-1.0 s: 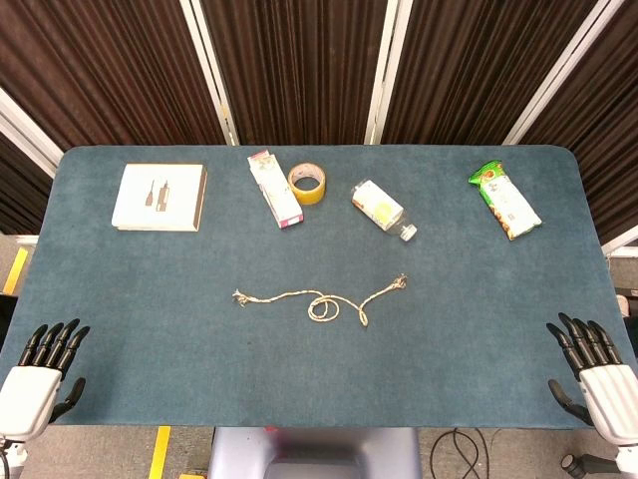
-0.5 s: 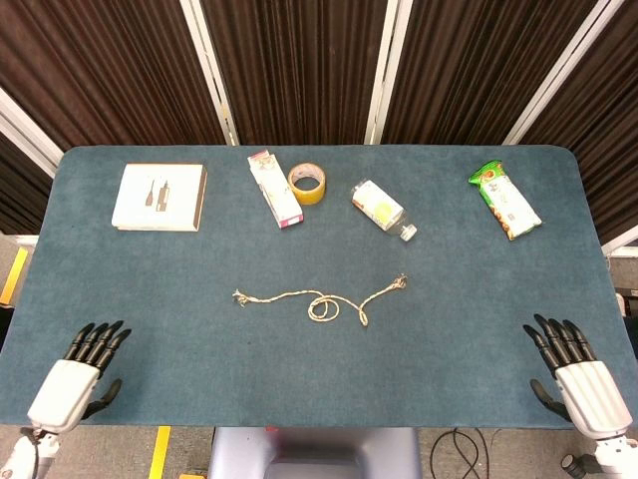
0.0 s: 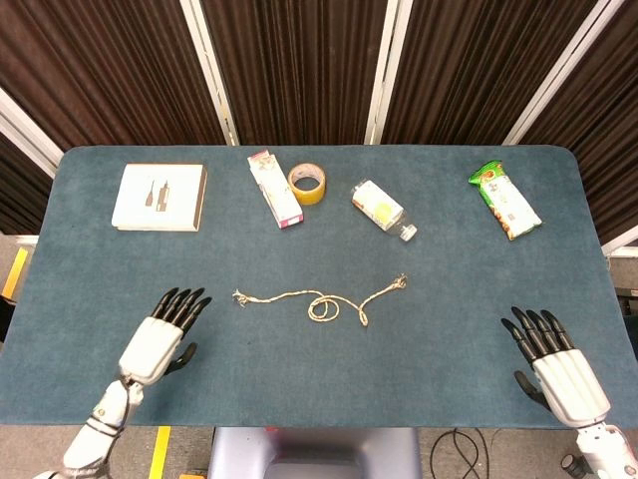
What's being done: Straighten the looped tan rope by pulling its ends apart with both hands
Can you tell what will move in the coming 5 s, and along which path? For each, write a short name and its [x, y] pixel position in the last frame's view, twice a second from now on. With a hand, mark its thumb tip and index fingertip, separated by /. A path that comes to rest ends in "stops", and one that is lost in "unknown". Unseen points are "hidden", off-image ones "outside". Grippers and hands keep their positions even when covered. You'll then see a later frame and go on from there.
left robot hand: [193, 344]/[210, 298] [234, 320]/[252, 283] [243, 306]/[252, 288] [249, 301]/[253, 294] [248, 300]/[251, 293] [245, 299]/[248, 292] [239, 300]/[242, 293] [232, 297]/[234, 290] [227, 296]/[230, 290] [224, 294]/[227, 288] [222, 293]/[225, 287]
right robot hand: [516, 372]/[502, 319] [508, 356]/[493, 304] [512, 352]/[497, 301] [515, 353]/[499, 301] [517, 354]/[501, 302] [514, 351]/[497, 300] [464, 312]/[446, 283] [409, 283]/[402, 270] [391, 283]/[385, 274] stops

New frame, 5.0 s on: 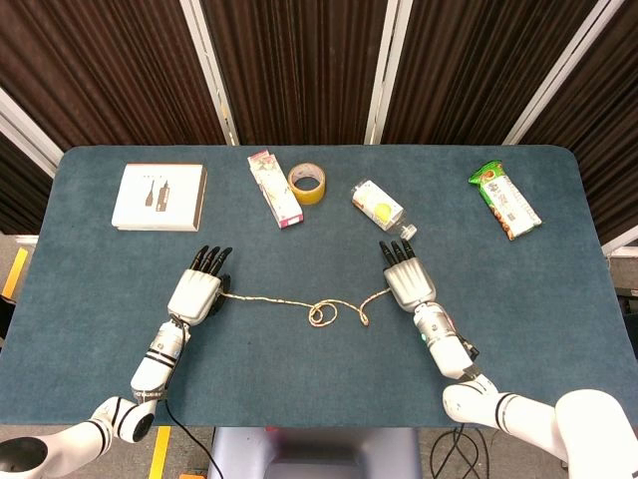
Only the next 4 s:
tan rope: [317, 302] [315, 301] [313, 286] [328, 289] [336, 295] [340, 297] [343, 299] [345, 305] [345, 305]
left robot hand: [222, 293]/[225, 287] [216, 291]/[219, 284] [188, 288]/[190, 281] [173, 295]/[175, 289] [167, 298]/[169, 292] [167, 300]/[169, 294] [170, 303]/[174, 296] [174, 305]/[183, 289] [157, 311]/[167, 267]
right robot hand: [392, 283]/[387, 275] [395, 280]/[391, 272] [444, 267]/[439, 258] [486, 277]/[483, 268] [509, 284]/[506, 275] [517, 288]/[514, 279] [517, 291]/[515, 282] [519, 302]/[513, 276] [530, 304]/[521, 257]

